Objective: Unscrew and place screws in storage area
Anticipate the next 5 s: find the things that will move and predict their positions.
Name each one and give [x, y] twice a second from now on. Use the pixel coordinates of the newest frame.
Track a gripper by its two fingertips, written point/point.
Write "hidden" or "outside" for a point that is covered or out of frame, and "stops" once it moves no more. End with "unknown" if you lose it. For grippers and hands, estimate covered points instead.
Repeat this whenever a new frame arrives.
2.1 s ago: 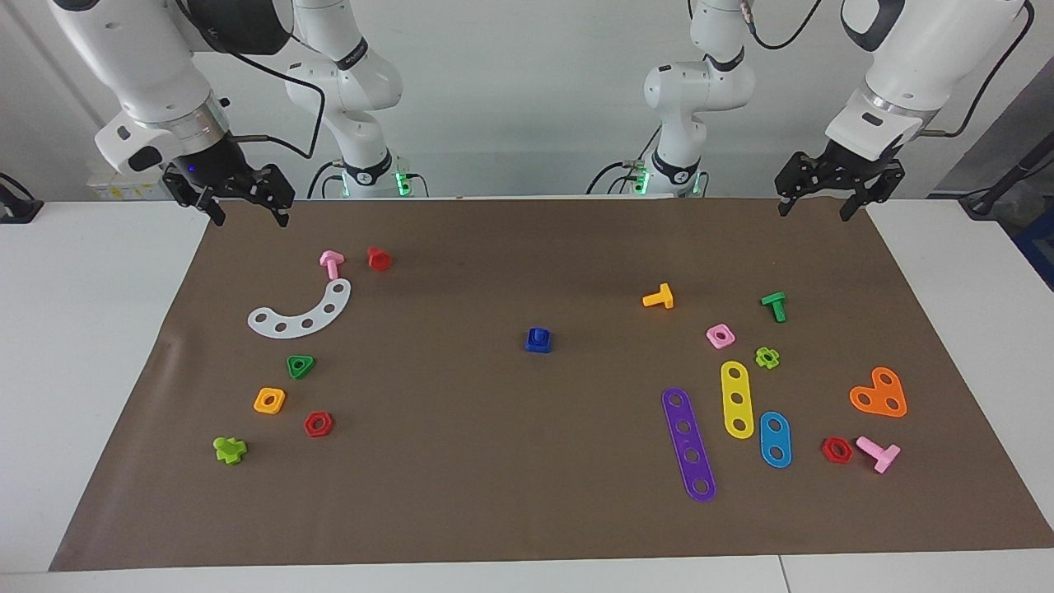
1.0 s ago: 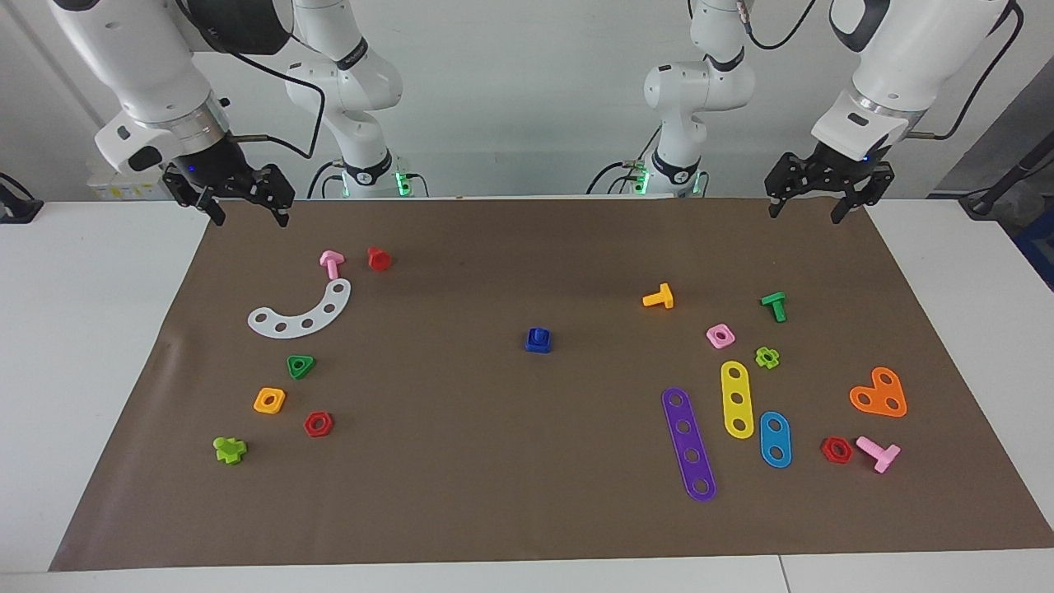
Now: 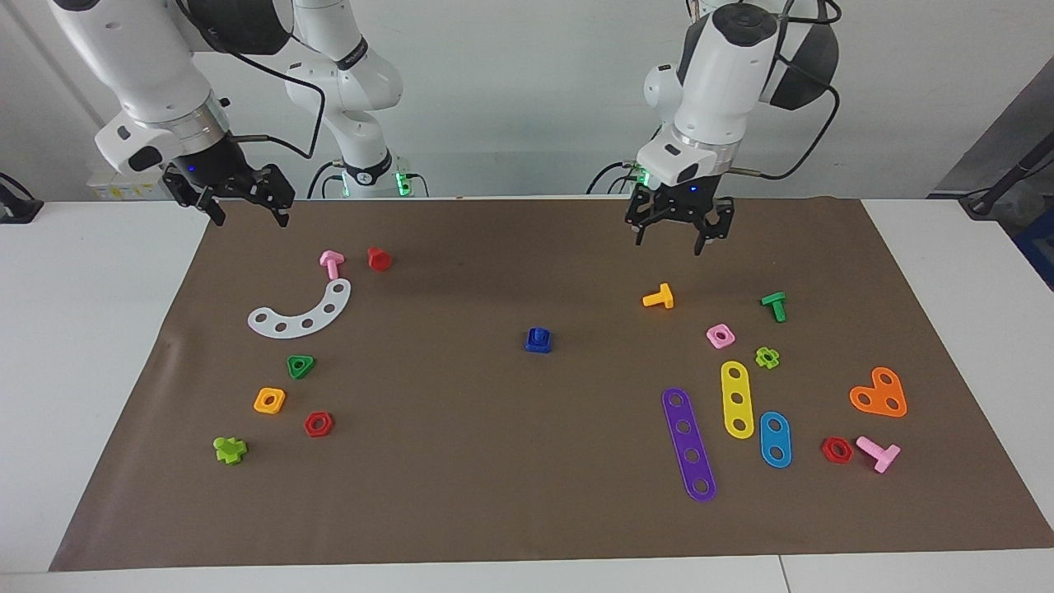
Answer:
blue square nut: [538, 339] [538, 339] [538, 339] [538, 339] [538, 339] [538, 339] [538, 339] [537, 339] [535, 339] [540, 332] [568, 332]
robot's left gripper: [612, 250]/[664, 259] [559, 277]/[605, 288] [543, 305]/[587, 315] [527, 332]/[567, 340] [521, 334]/[557, 342] [520, 334]/[553, 341] [524, 336]/[551, 342] [526, 338]/[548, 342] [525, 338]/[546, 342] [533, 327]/[555, 330] [566, 331]/[589, 333]

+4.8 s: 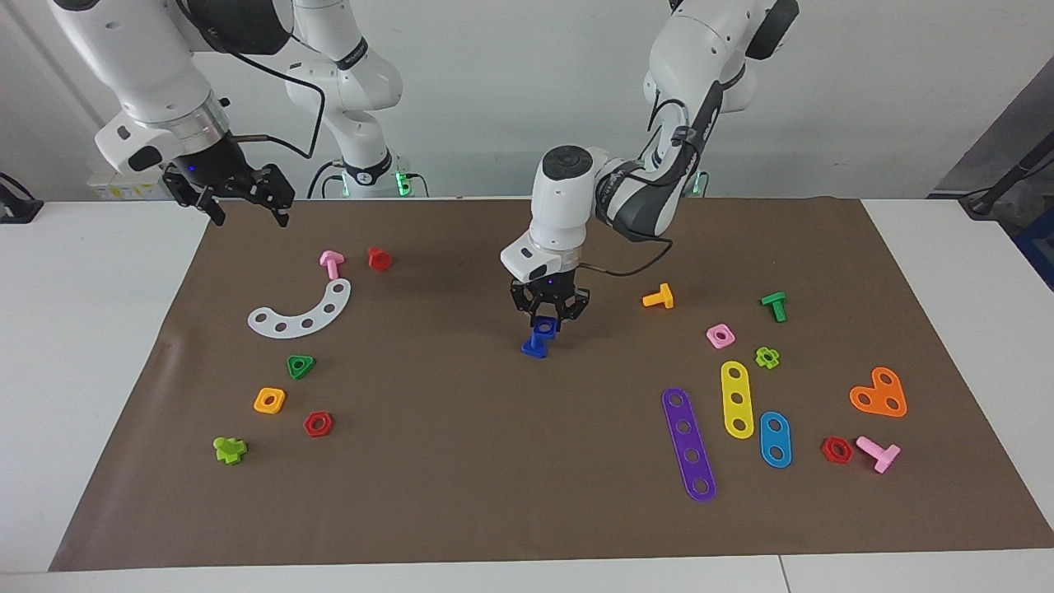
blue square nut: [545, 328] [597, 338] [647, 348] [669, 350] stops
blue screw with triangular head: [534, 346] [534, 346] [534, 346] [534, 346] [534, 346] [534, 346] [534, 346] [534, 346] [531, 347] [521, 352] [367, 369]
robot's left gripper: [541, 326]/[564, 329] [601, 340]/[624, 341] [649, 352]/[672, 352] [660, 349]/[683, 349] [663, 340]/[709, 344] [701, 322]/[753, 325] [749, 275]/[806, 278] [786, 238]/[844, 244] [796, 215]/[855, 222] [794, 209]/[852, 215] [789, 209]/[849, 215]
robot's right gripper: [222, 220]/[281, 221] [218, 223]/[277, 225] [332, 257]/[390, 256] [469, 309]/[519, 306] [510, 330]/[556, 326] [519, 343]/[553, 340] [525, 345]/[544, 343] [526, 345]/[541, 343] [530, 345]/[539, 344] [503, 352]/[514, 352] [356, 365]/[367, 365]

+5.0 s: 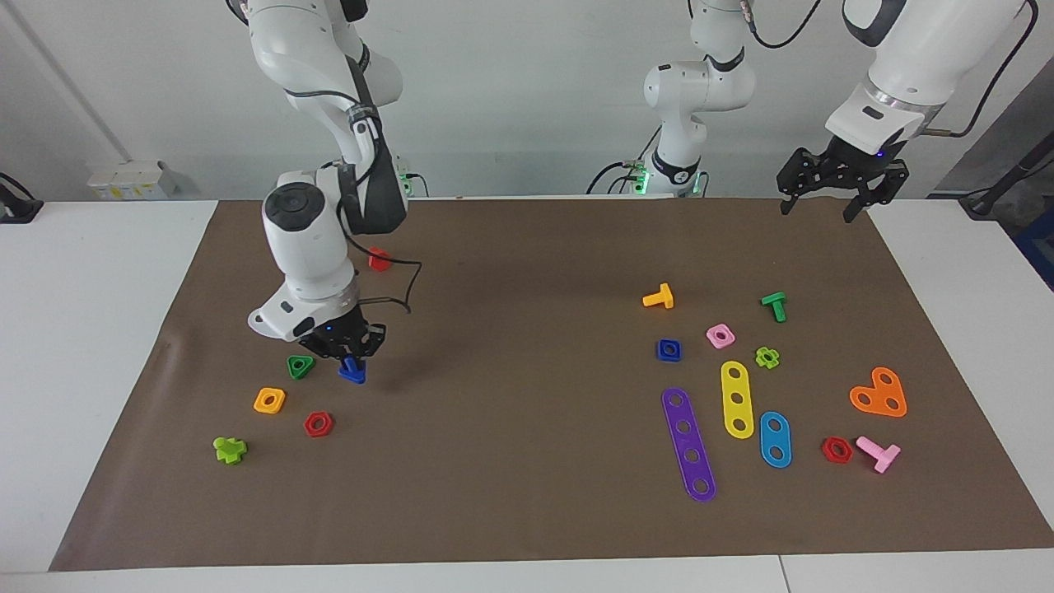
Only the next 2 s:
robot's right gripper: [347, 366]/[358, 366] [329, 371]/[339, 371] [301, 369]/[347, 366] [229, 294]/[287, 298] [214, 207]/[272, 214]

